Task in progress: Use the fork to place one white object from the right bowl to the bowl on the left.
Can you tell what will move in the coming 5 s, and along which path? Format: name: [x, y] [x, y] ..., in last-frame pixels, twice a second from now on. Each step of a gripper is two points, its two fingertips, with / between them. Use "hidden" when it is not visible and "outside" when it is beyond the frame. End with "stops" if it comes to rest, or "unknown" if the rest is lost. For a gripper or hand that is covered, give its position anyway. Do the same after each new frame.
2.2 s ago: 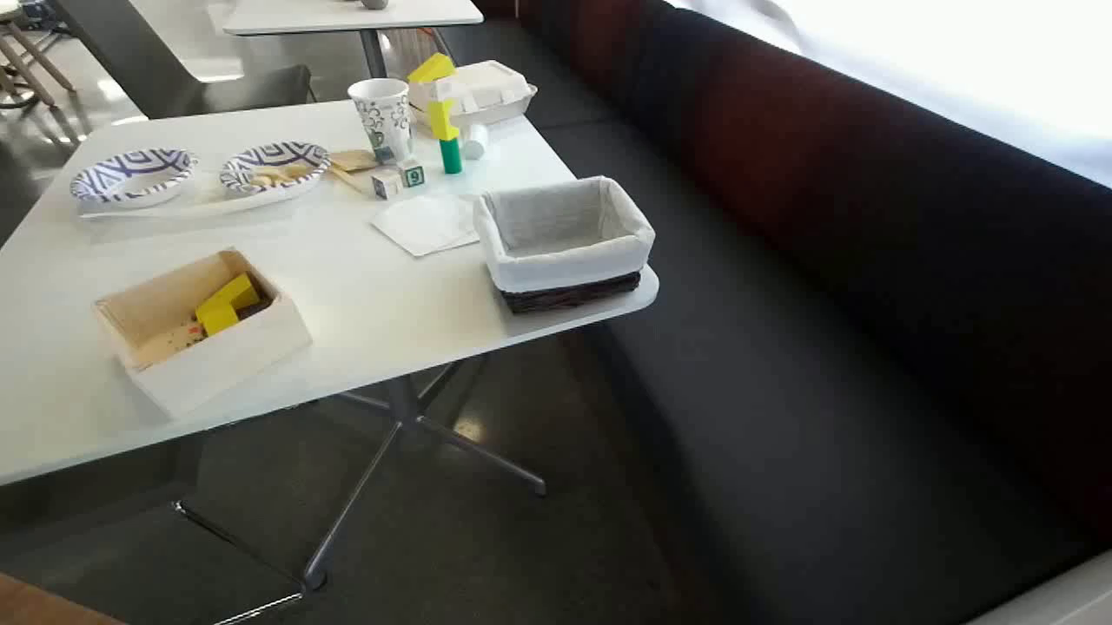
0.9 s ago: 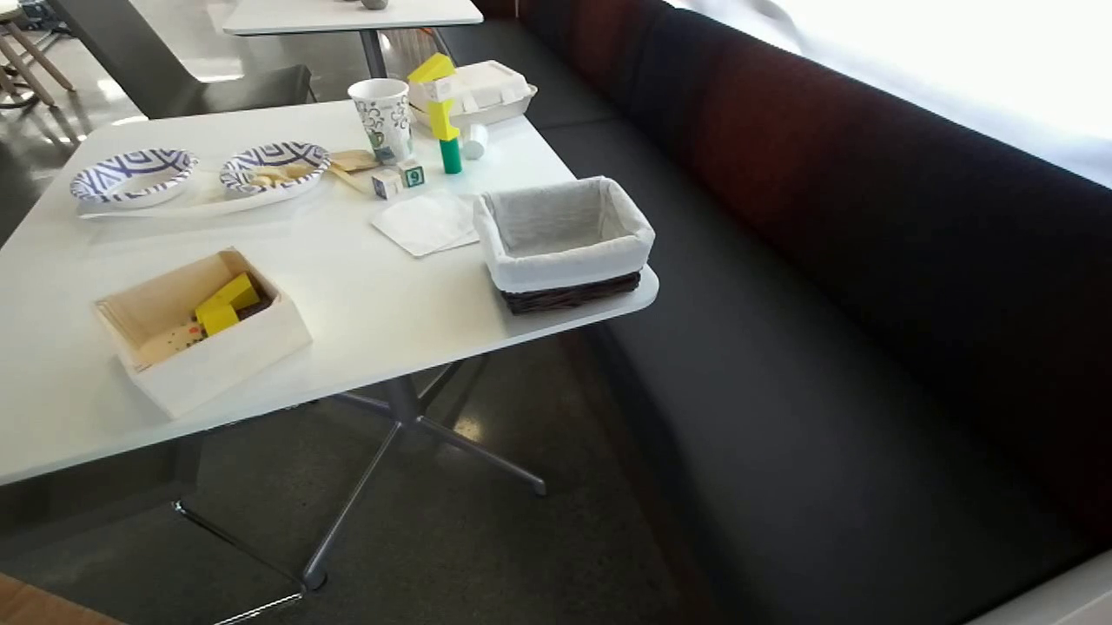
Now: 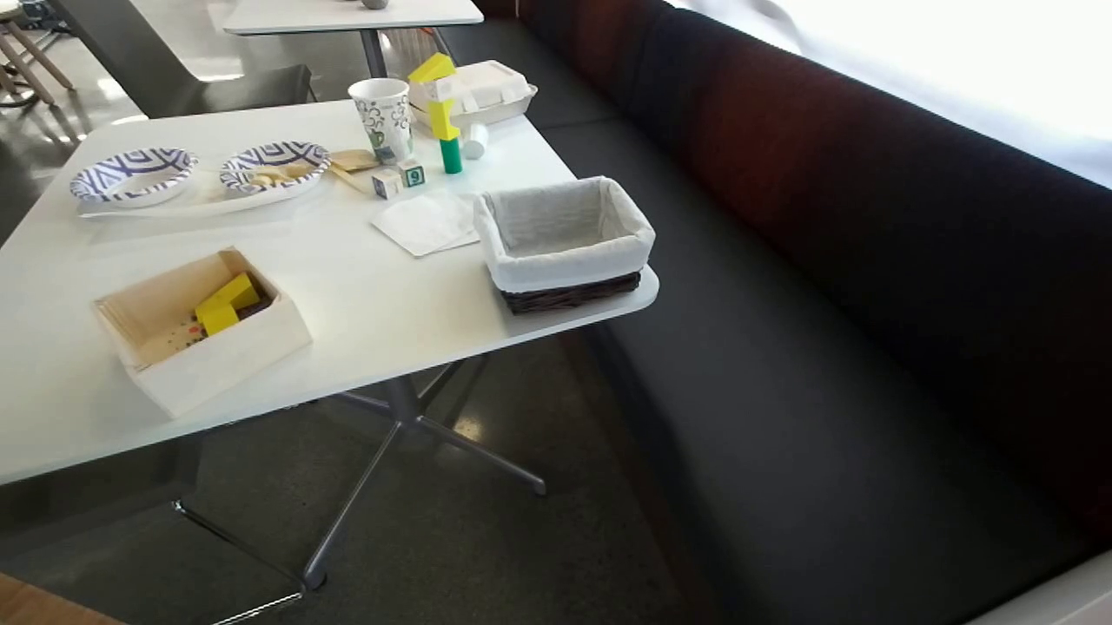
gripper: outside [57, 35]/[56, 10] [48, 58]/[46, 24] [77, 92]/[79, 57] [113, 134]/[116, 100] [185, 146]/[186, 116] [210, 150]/[212, 122] [227, 160]/[229, 135] [236, 169]/[237, 158] stops

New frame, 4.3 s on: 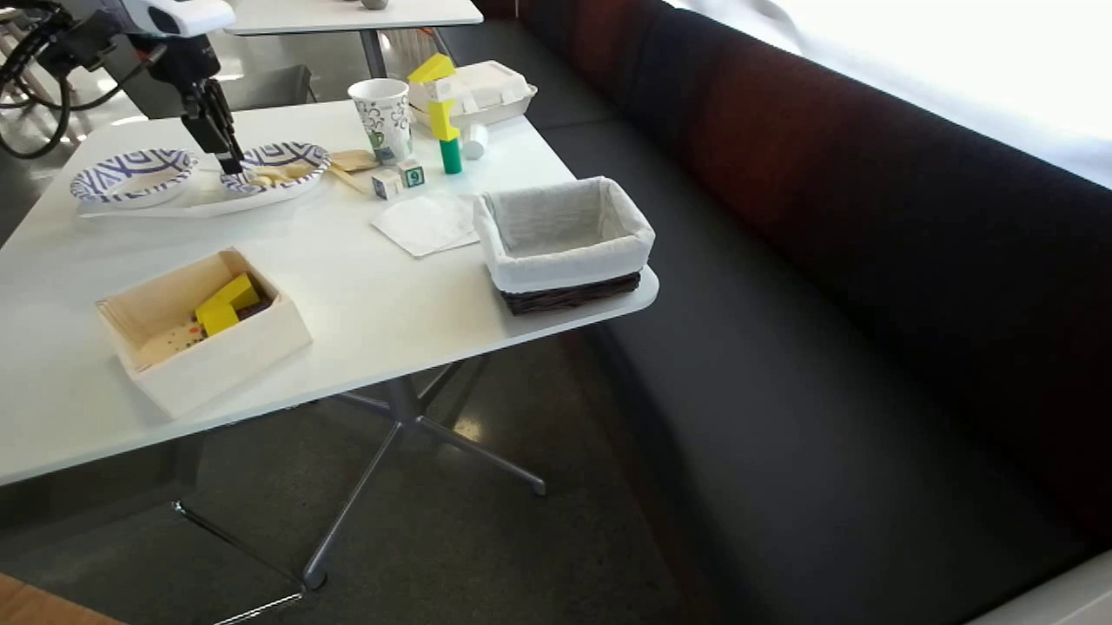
white plastic fork: [254, 177] [254, 176] [254, 176] [249, 163] [242, 142] [220, 118] [197, 111] [162, 127] [131, 116] [101, 97] [101, 94]
gripper: [236, 172]/[237, 160] [236, 173]/[237, 164] [238, 175]/[239, 166] [243, 176]/[243, 168] [241, 166]/[242, 162] [198, 120]/[200, 117] [178, 109]/[180, 106] [118, 122]/[122, 121] [112, 118]/[116, 118] [49, 78]/[51, 79] [81, 69]/[81, 70]

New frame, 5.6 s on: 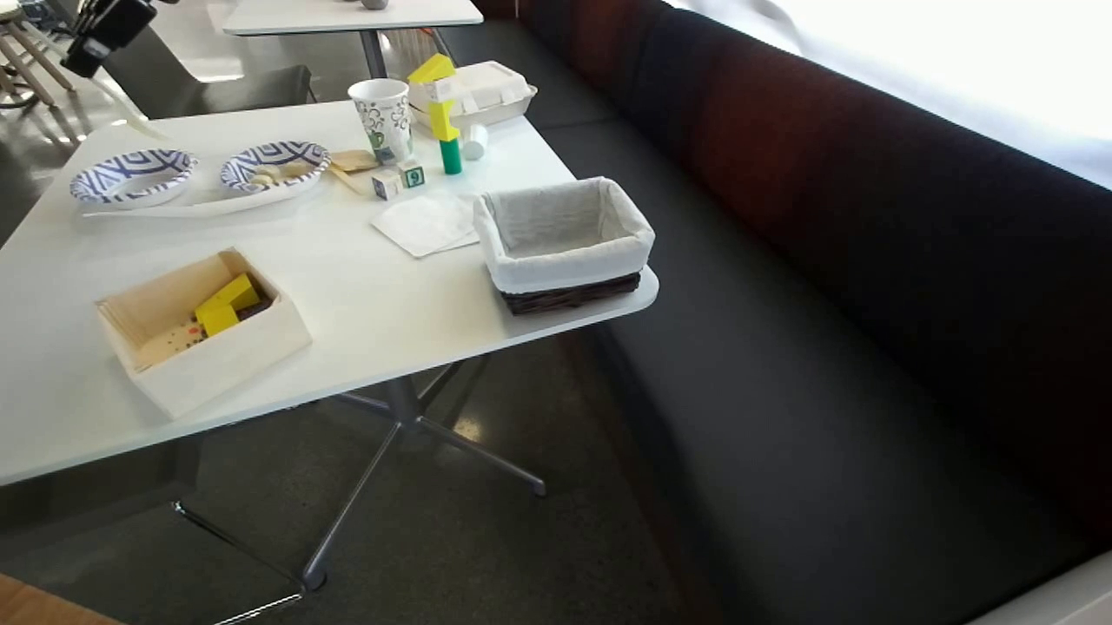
white plastic fork: [109, 94] [140, 105] [175, 116] [192, 125] [209, 133] [220, 138] [216, 132] [211, 120] [215, 126] [221, 142] [225, 133]
gripper: [82, 74]/[78, 74] [127, 97]/[122, 95] [162, 109]/[158, 108] [189, 122]/[184, 120] [208, 134]/[204, 133] [204, 127]/[200, 126] [204, 126]/[199, 125] [199, 111]/[194, 109] [202, 120]/[198, 118] [209, 135]/[204, 134] [212, 123]/[207, 121]

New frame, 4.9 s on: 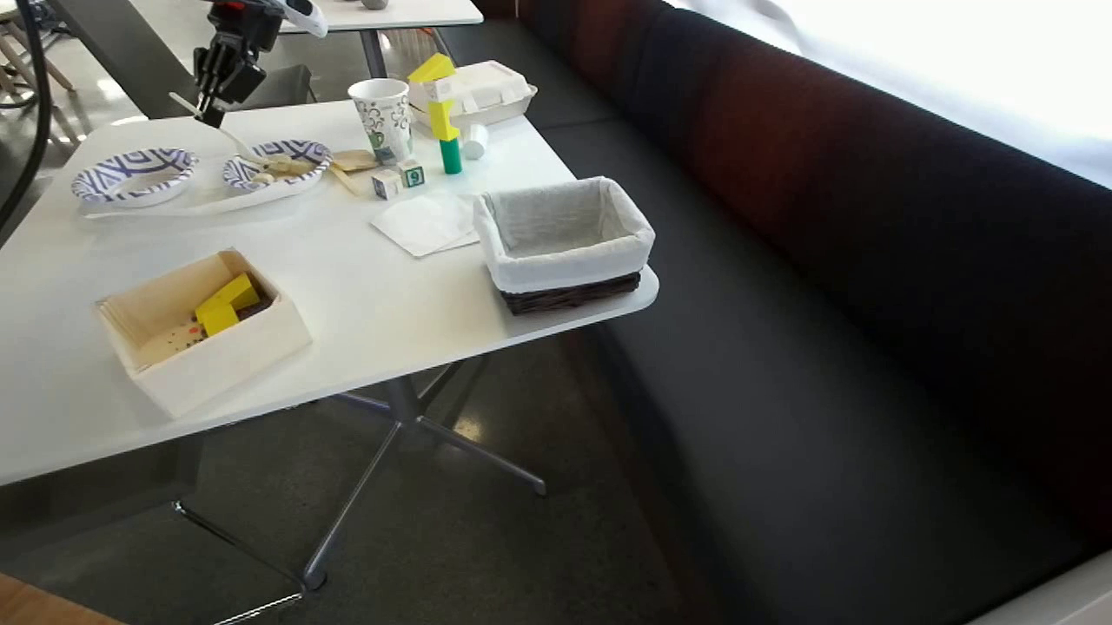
white plastic fork: [224, 135] [229, 119] [233, 128] [233, 133] [236, 140] [241, 144] [245, 151] [246, 152] [243, 128] [201, 111] [135, 105]
white food piece: [283, 168] [283, 168] [283, 168] [283, 168] [283, 168] [281, 169] [278, 170] [273, 169] [268, 150] [222, 136] [149, 132]
gripper: [212, 127]/[207, 125] [217, 113]/[213, 111] [220, 123]/[215, 121] [220, 127]/[216, 126] [223, 132]/[218, 131] [226, 140]/[222, 138] [232, 151]/[227, 149] [233, 154]/[228, 152] [229, 124]/[224, 121] [215, 98]/[209, 94] [122, 76]/[114, 70]

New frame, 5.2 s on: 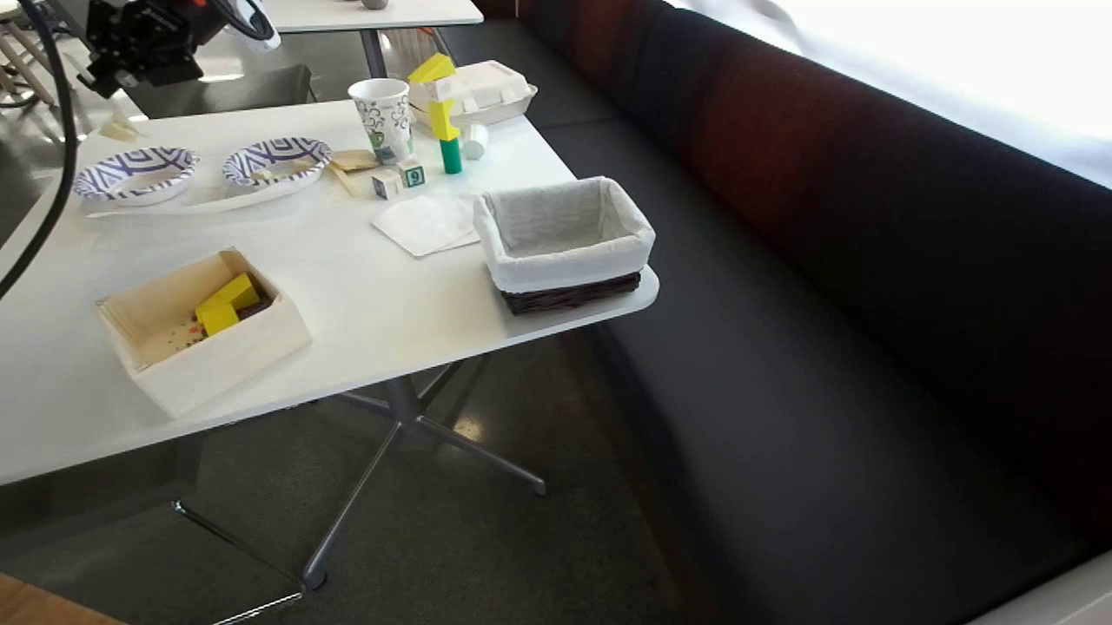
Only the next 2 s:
white plastic fork: [108, 102] [131, 129] [155, 156] [159, 161] [163, 166]
white food piece: [120, 130] [143, 152] [167, 174] [173, 174] [178, 175]
blue patterned paper bowl: [137, 177] [148, 174] [158, 172] [163, 171] [168, 170]
gripper: [99, 96]/[89, 91] [107, 150]/[98, 146] [149, 155]/[141, 150] [162, 158]/[139, 145] [181, 117]/[124, 85]

